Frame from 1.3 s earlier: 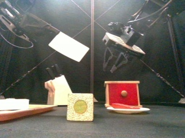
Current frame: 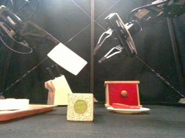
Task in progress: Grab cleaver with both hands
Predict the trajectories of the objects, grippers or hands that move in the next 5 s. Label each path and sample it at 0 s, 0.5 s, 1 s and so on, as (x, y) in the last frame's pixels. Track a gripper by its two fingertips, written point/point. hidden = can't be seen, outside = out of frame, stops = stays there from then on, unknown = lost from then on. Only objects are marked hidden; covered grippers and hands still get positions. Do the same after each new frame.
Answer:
cleaver with black handle: (64, 55) (64, 56) (64, 56) (64, 54) (64, 50) (66, 48) (68, 48) (68, 51) (67, 55) (67, 58) (67, 59)
left gripper: (49, 37)/(50, 36) (48, 38)/(50, 36) (48, 38)/(50, 36) (48, 36)/(50, 35) (47, 33)/(49, 31) (49, 31)/(51, 29) (52, 31)/(53, 29) (50, 36)/(52, 34) (47, 46)/(47, 44) (43, 54)/(44, 51) (42, 56)/(41, 51)
right gripper: (95, 55)/(99, 62) (99, 57)/(105, 63) (100, 59)/(106, 64) (90, 53)/(94, 61) (85, 46)/(88, 54) (80, 50)/(86, 56) (78, 59)/(85, 60) (80, 62)/(82, 61) (81, 63)/(83, 62) (83, 64)/(84, 63) (84, 64)/(86, 63)

